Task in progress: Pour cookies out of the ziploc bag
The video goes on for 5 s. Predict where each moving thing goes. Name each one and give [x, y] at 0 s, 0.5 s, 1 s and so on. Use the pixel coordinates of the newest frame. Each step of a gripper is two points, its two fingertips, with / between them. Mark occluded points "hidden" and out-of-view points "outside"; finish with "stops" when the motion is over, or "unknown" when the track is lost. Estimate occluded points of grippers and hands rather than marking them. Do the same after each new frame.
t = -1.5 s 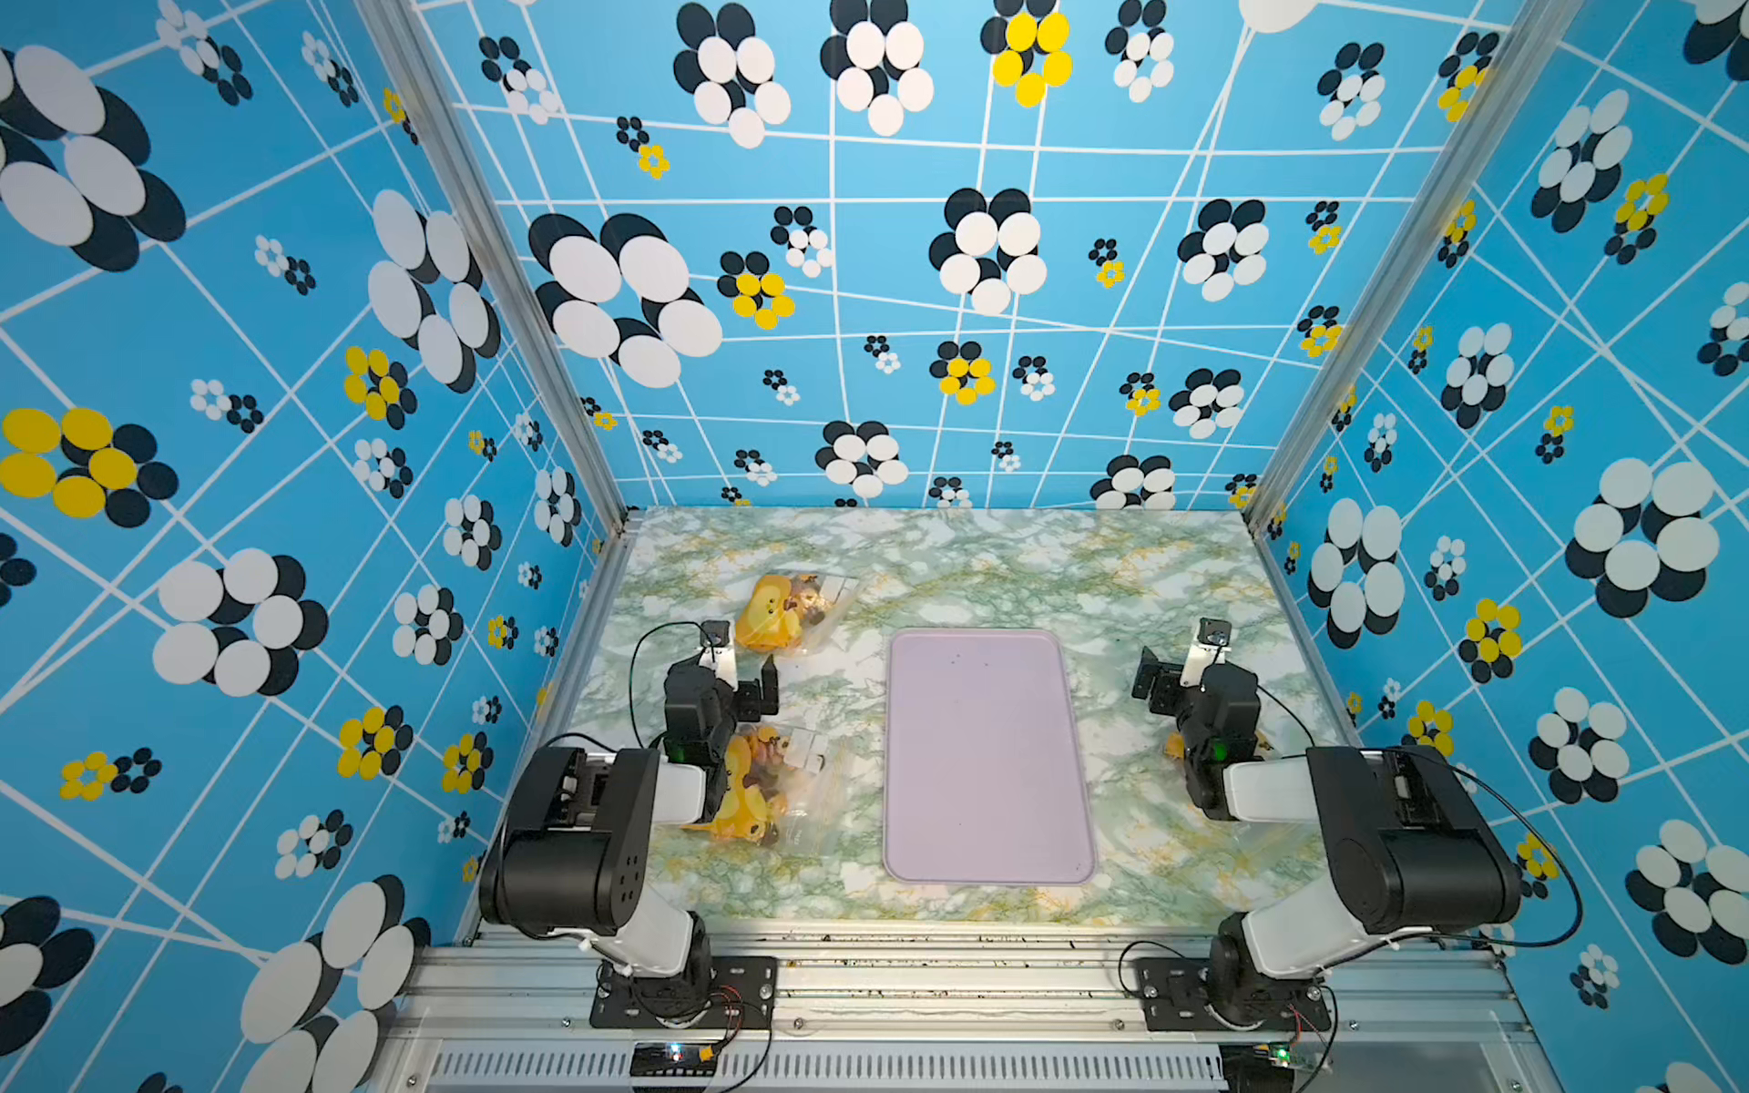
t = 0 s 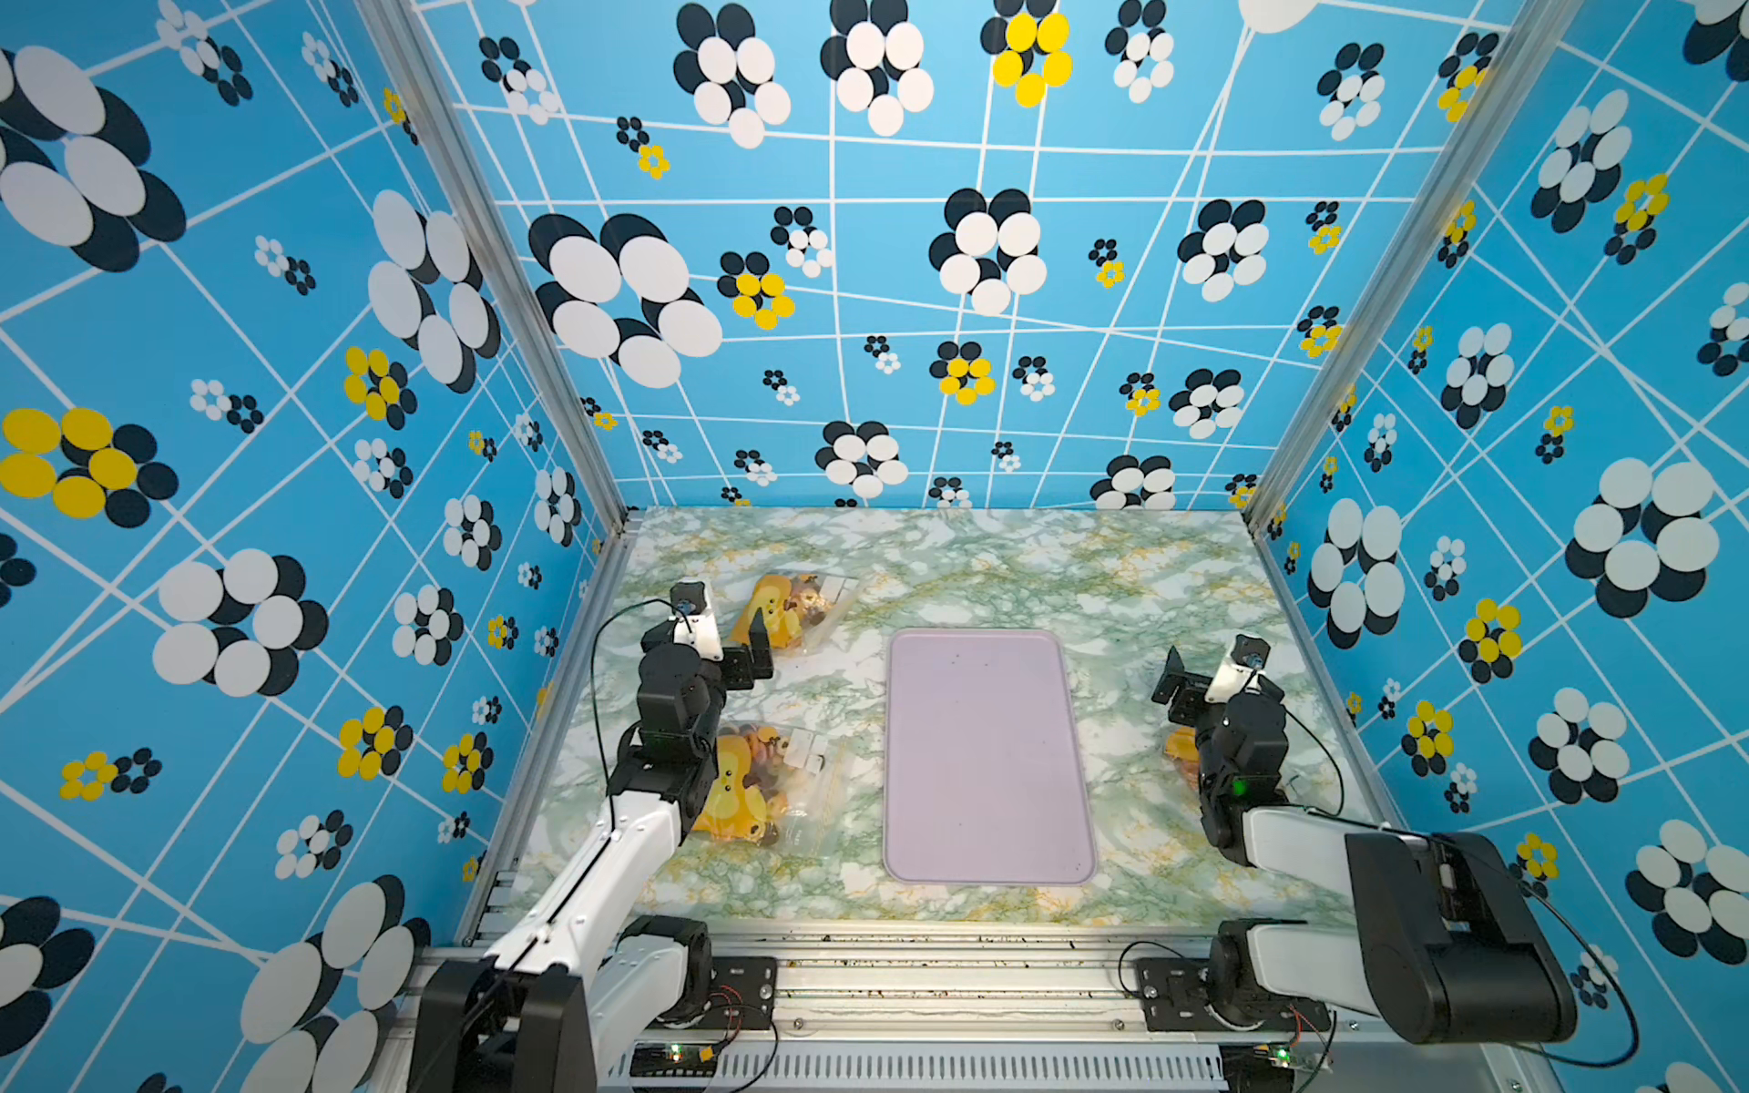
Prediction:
clear ziploc bag of cookies with yellow print: [792, 609] [792, 609] [792, 609] [792, 609] [792, 609] [795, 612] [795, 615] [792, 626] [809, 648] stops
robot's left gripper: [687, 614]/[760, 614] [688, 601]/[761, 587] [752, 588]/[810, 573] [818, 592]/[859, 585] [823, 600]/[852, 599] [829, 613]/[849, 614] [834, 617]/[837, 618] [834, 640]/[835, 640] [853, 661]/[854, 661] stops
robot's right gripper: [1174, 651]/[1244, 668] [1177, 612]/[1244, 638] [1096, 624]/[1153, 649] [1051, 658]/[1103, 678] [1046, 661]/[1097, 681] stops

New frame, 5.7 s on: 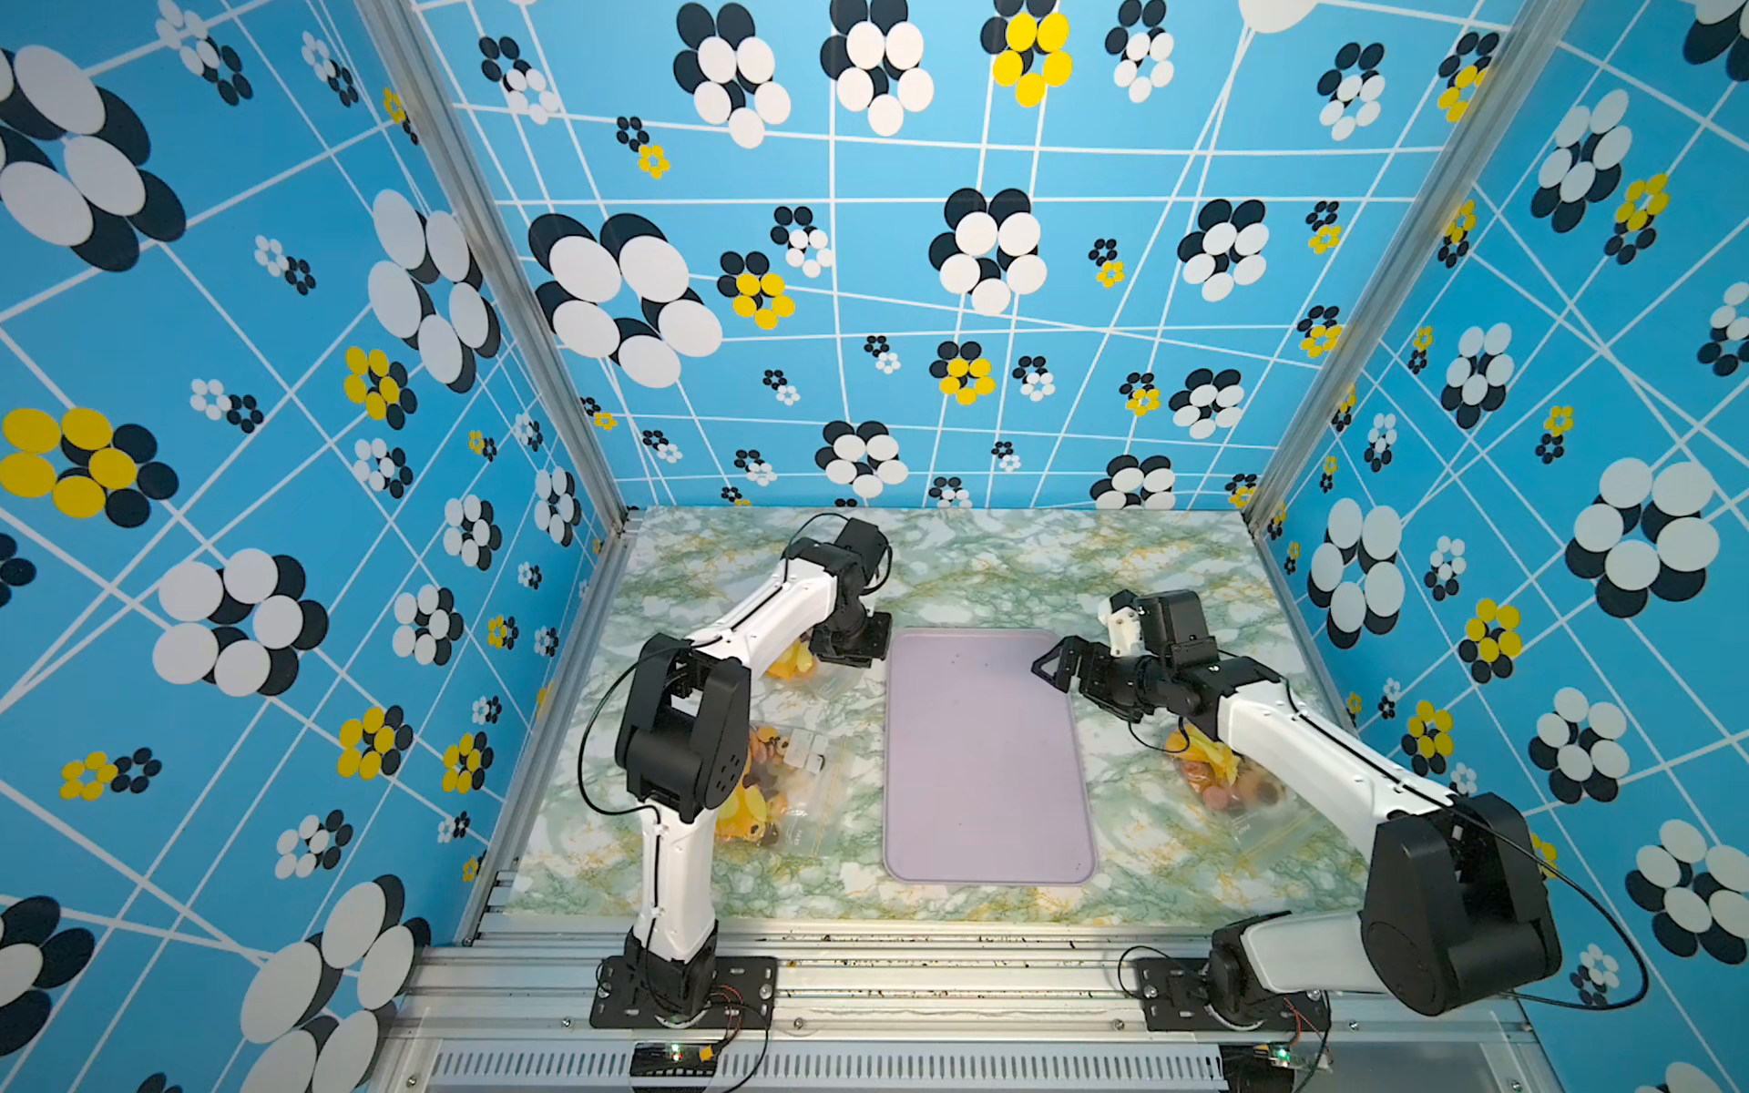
robot's right gripper: [1034, 668]/[1083, 691] [1027, 674]/[1076, 697] [964, 673]/[1013, 692] [906, 669]/[932, 683] [876, 663]/[889, 672] [864, 666]/[874, 673] [864, 672]/[869, 675] [864, 671]/[864, 672] [876, 679]/[877, 680] [863, 665]/[863, 665] [860, 666]/[861, 667]

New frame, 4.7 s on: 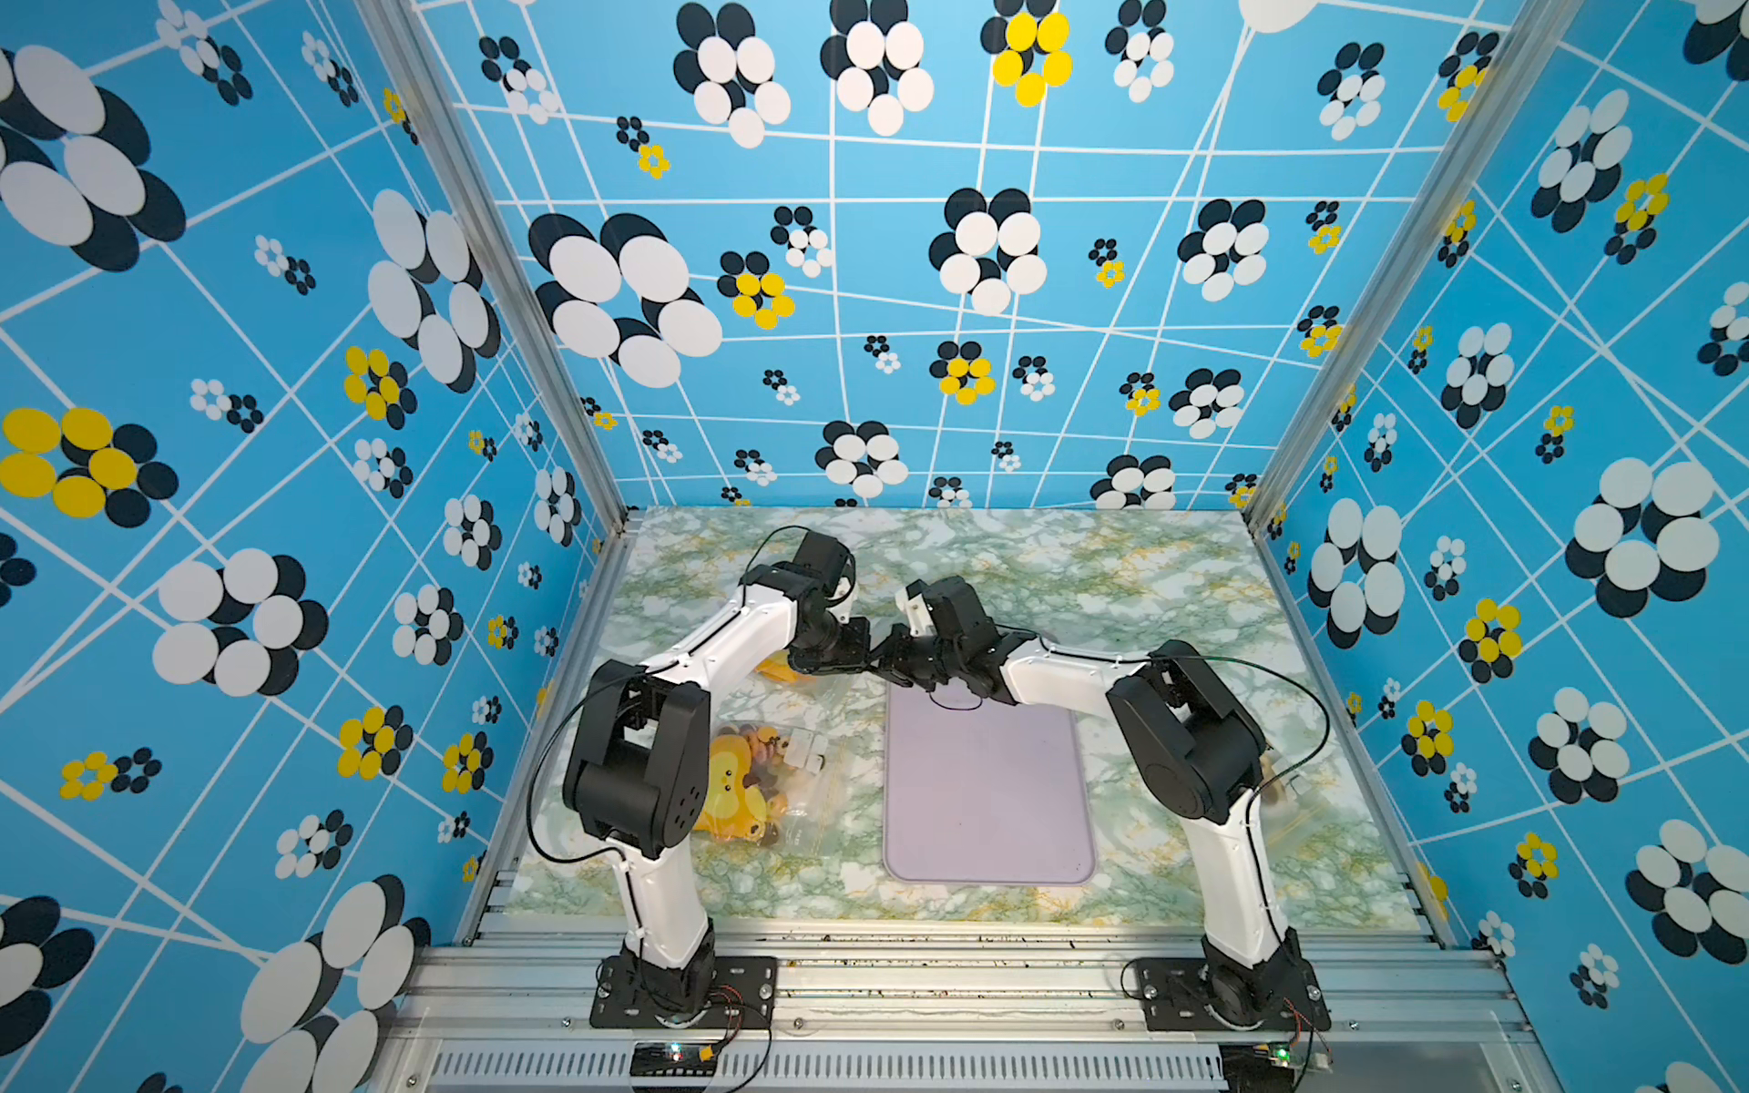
robot's left gripper: [850, 668]/[869, 667] [853, 668]/[865, 667] [853, 671]/[864, 670] [853, 678]/[859, 678] [855, 679]/[857, 679] [847, 672]/[848, 672] [830, 639]/[832, 639] stops
robot's right gripper: [859, 662]/[860, 663] [861, 667]/[861, 667] [863, 663]/[864, 663] [865, 666]/[866, 667] [866, 668]/[867, 669] [876, 683]/[877, 683] [888, 672]/[889, 673] [899, 671]/[911, 673] [898, 668]/[938, 668] [860, 647]/[892, 646] [844, 656]/[866, 656]

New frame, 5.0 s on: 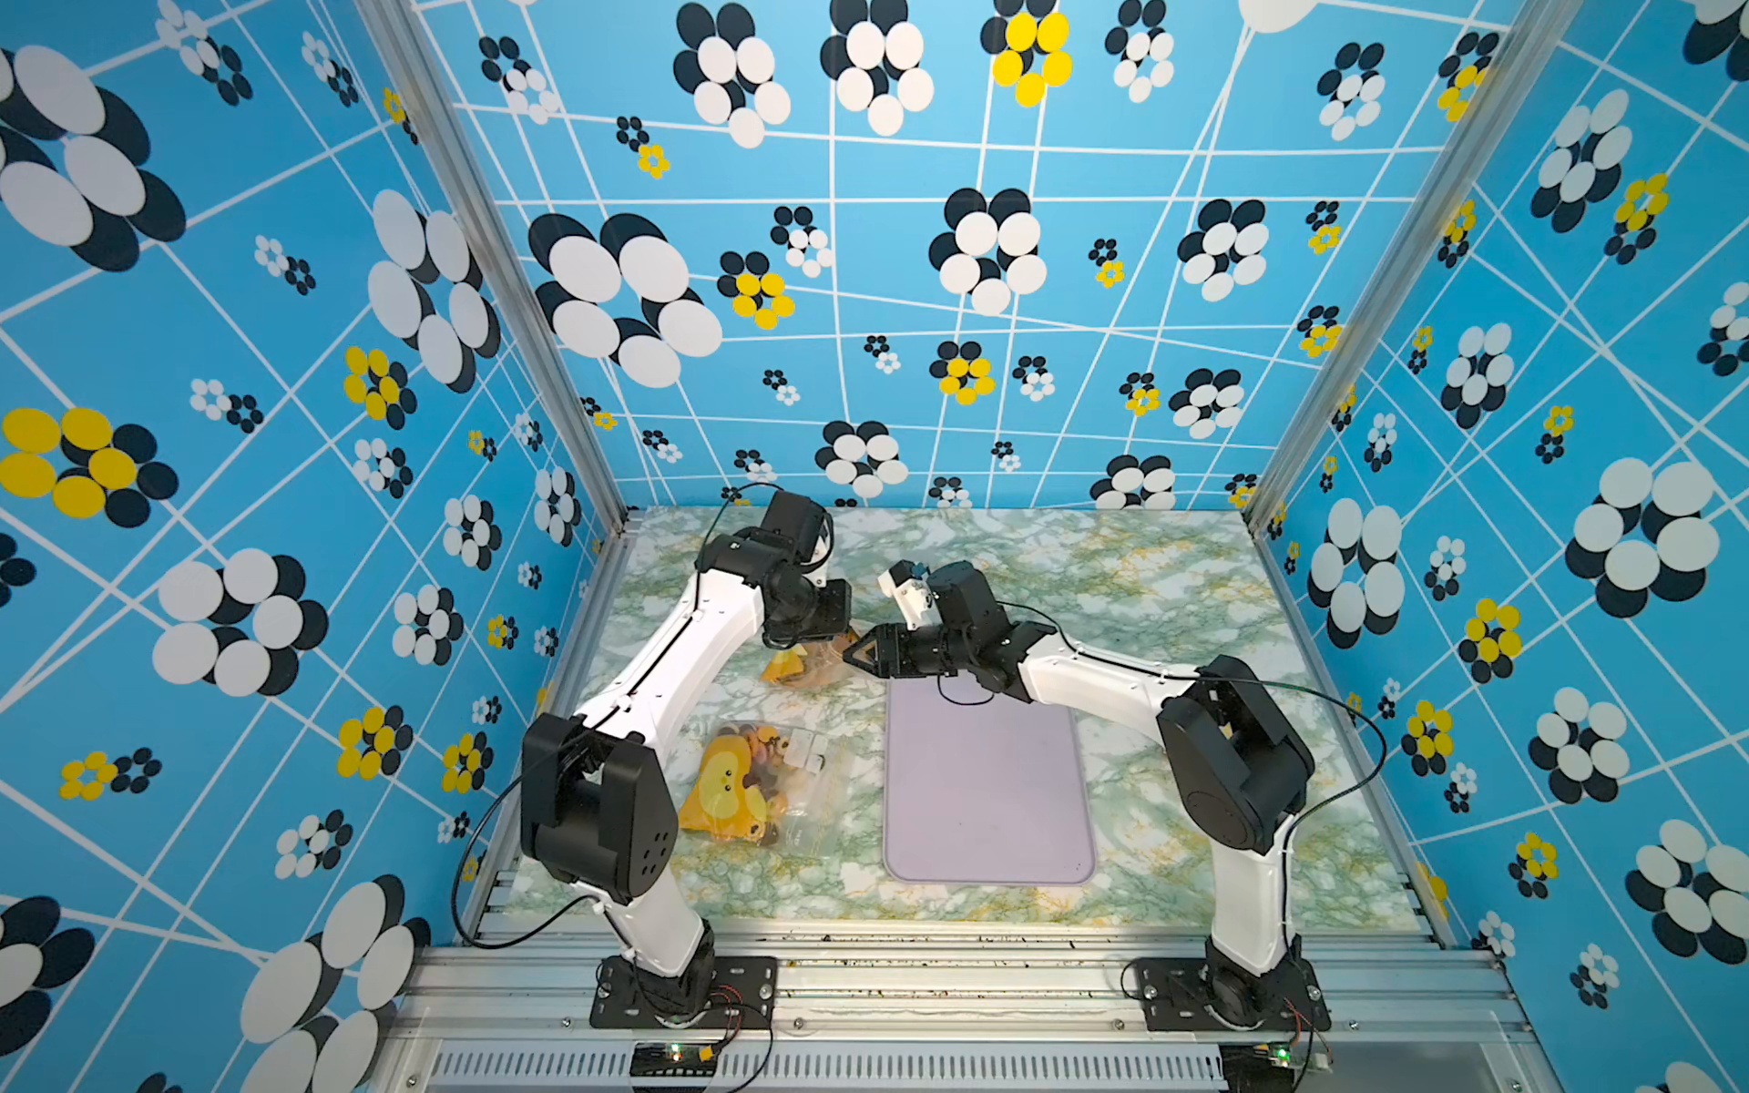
clear ziploc bag of cookies with yellow print: [814, 661] [812, 664] [812, 664] [812, 664] [812, 661] [809, 657] [807, 658] [812, 660] [826, 656] [844, 656] [855, 659]
robot's left gripper: [838, 629]/[839, 629] [840, 630]/[841, 630] [841, 632]/[842, 632] [803, 646]/[843, 637] [736, 681]/[799, 657] [730, 700]/[784, 662] [726, 694]/[773, 652] [740, 693]/[777, 649] [746, 696]/[775, 651] [767, 698]/[800, 651] [806, 673]/[840, 627]
robot's right gripper: [844, 656]/[866, 656] [835, 661]/[851, 661] [835, 666]/[841, 667] [834, 665]/[835, 665] [832, 663]/[833, 663] [833, 663]/[834, 663] [818, 637]/[818, 637] [819, 628]/[819, 628] [856, 630]/[857, 631] [906, 637]/[907, 638] [915, 637]/[915, 638]

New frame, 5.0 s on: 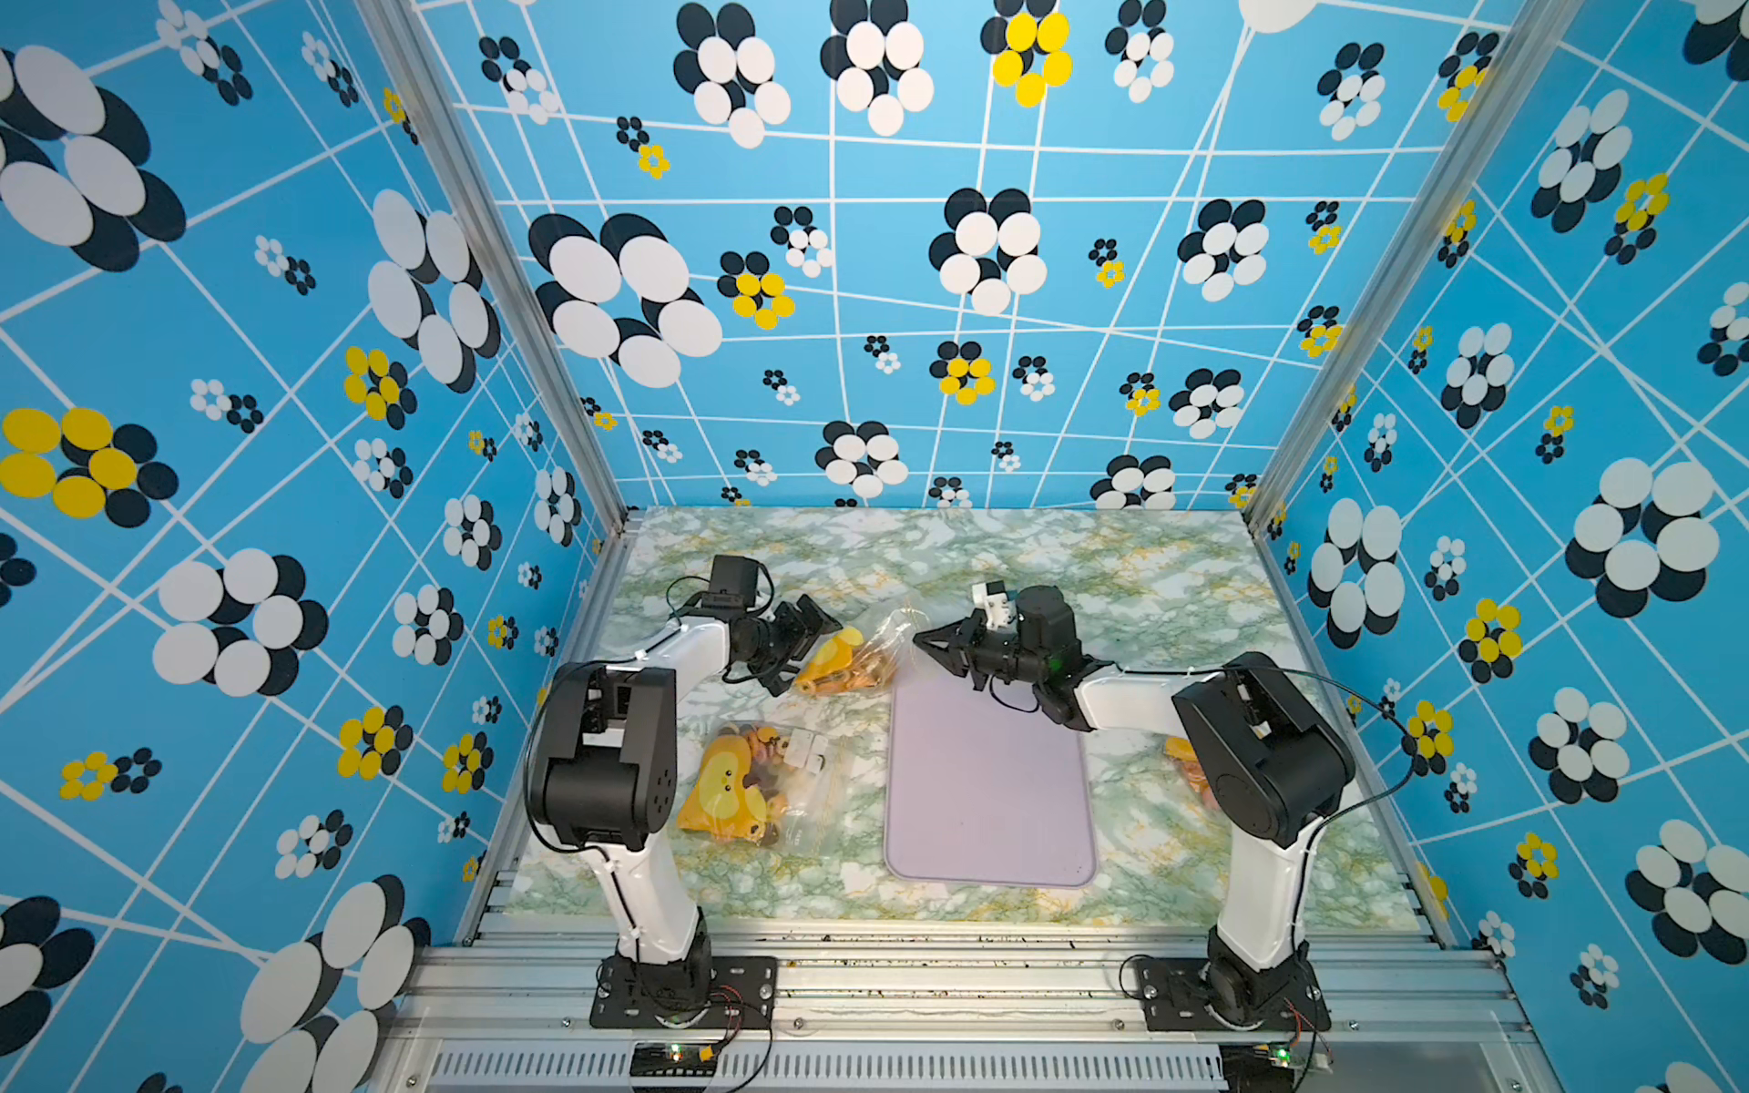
robot's left gripper: [806, 673]/[840, 627] [821, 659]/[854, 611] [781, 706]/[820, 660] [836, 703]/[869, 654] [822, 684]/[849, 656] [826, 723]/[841, 711] [830, 726]/[841, 718] [837, 713]/[838, 713] [836, 669]/[838, 668] [845, 646]/[846, 646] [848, 637]/[849, 636]
robot's right gripper: [915, 637]/[915, 638] [921, 646]/[921, 647] [921, 645]/[921, 646] [921, 644]/[921, 645] [923, 649]/[923, 650] [924, 654]/[925, 655] [926, 658]/[926, 659] [925, 657]/[926, 657] [919, 644]/[919, 645] [930, 655]/[930, 656] [942, 669]/[942, 670]

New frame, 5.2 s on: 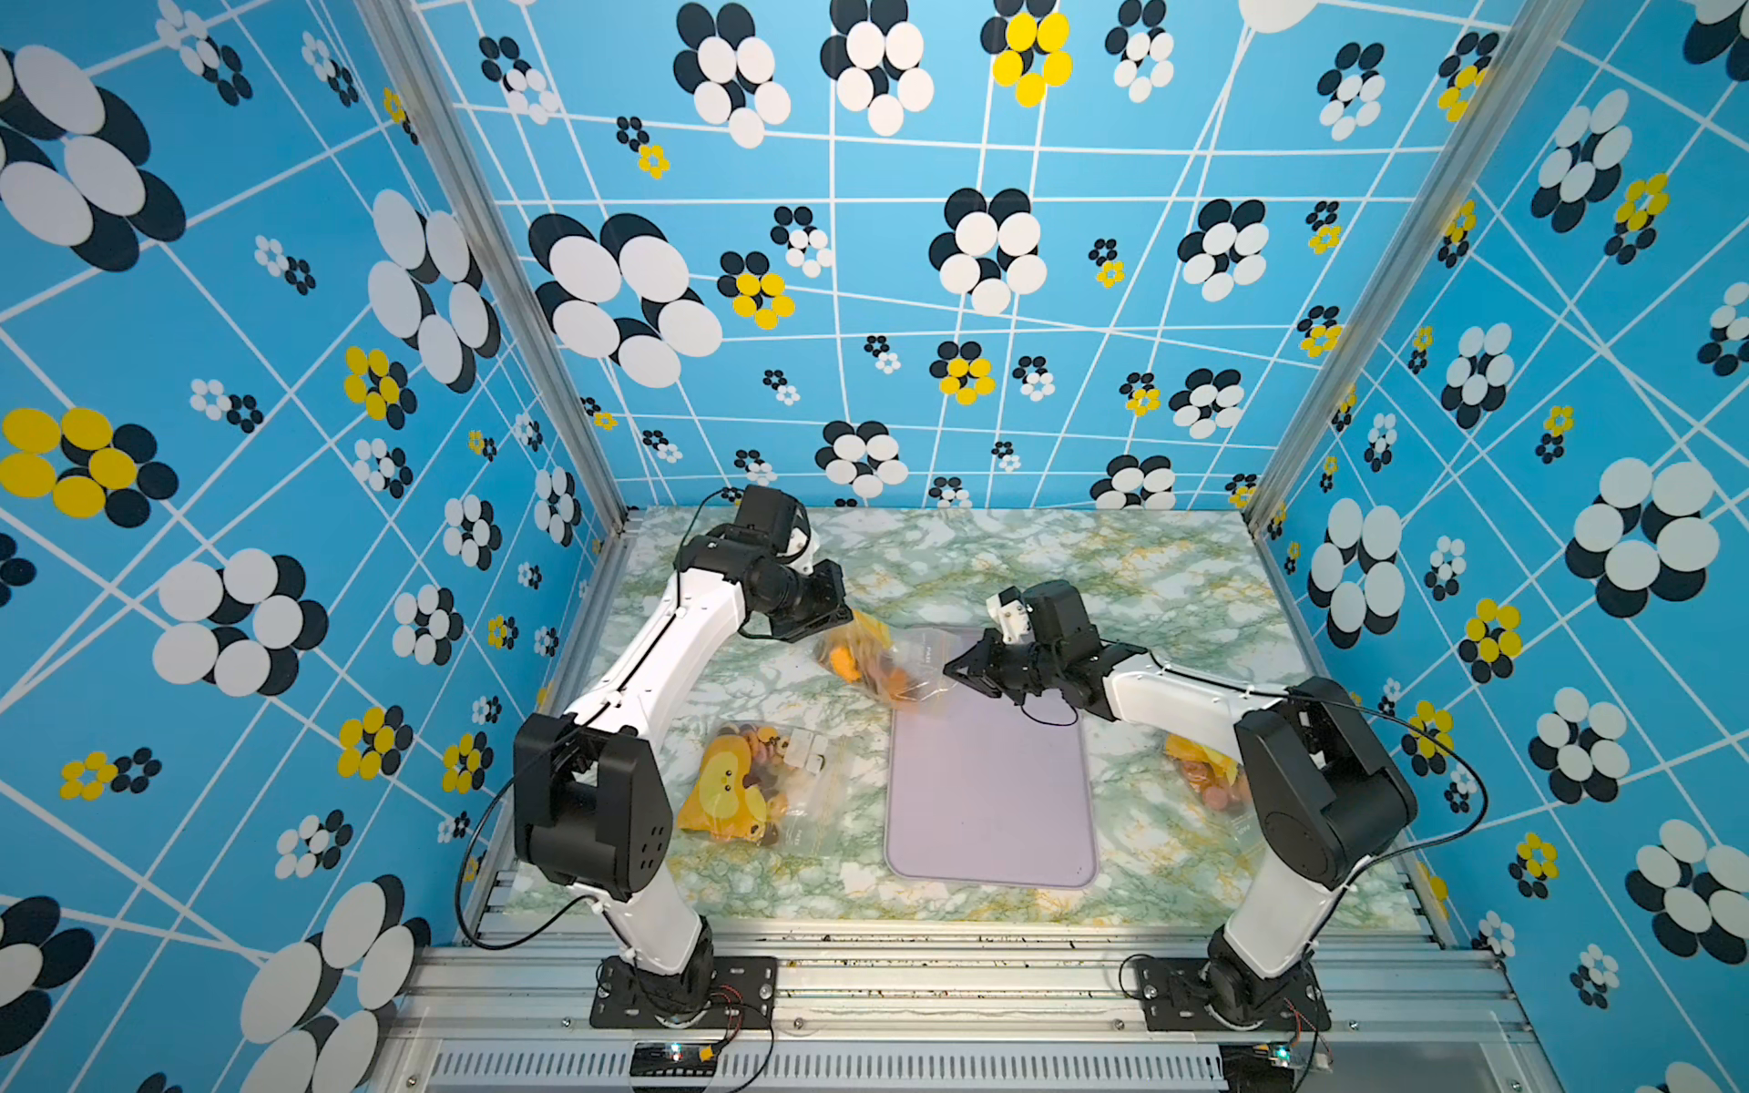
clear ziploc bag of cookies with yellow print: [885, 659] [903, 657] [921, 655] [945, 652] [956, 651] [955, 655] [964, 661] stops
robot's left gripper: [850, 618]/[852, 617] [861, 621]/[862, 621] [895, 608]/[896, 607] [928, 612]/[929, 611] [934, 601]/[935, 601] [938, 597]/[940, 597] [970, 607]/[971, 607] [979, 609]/[980, 609] [976, 604]/[977, 604] [980, 607]/[981, 606] [969, 593]/[970, 592]
robot's right gripper: [945, 670]/[946, 670] [955, 669]/[955, 670] [988, 652]/[988, 653] [1024, 657]/[1024, 658] [1012, 664]/[1012, 665] [998, 669]/[999, 670] [1007, 675]/[1008, 676] [1023, 675]/[1023, 675] [1011, 680]/[1011, 680] [1021, 675]/[1022, 676] [1006, 675]/[1006, 676]

